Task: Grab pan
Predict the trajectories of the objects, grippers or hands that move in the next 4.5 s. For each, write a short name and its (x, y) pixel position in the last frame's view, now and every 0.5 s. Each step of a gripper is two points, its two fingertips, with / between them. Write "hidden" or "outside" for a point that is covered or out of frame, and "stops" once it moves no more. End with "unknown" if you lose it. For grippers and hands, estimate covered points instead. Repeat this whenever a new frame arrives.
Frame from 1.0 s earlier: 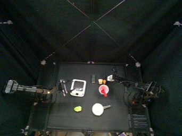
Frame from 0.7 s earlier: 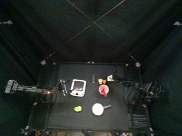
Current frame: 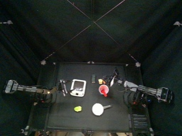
right gripper: (102, 80)/(103, 77) (98, 89)/(99, 86) (96, 99)/(97, 95) (99, 105)/(99, 100) (102, 109)/(101, 104) (103, 110)/(102, 105) (104, 109)/(103, 106) stops

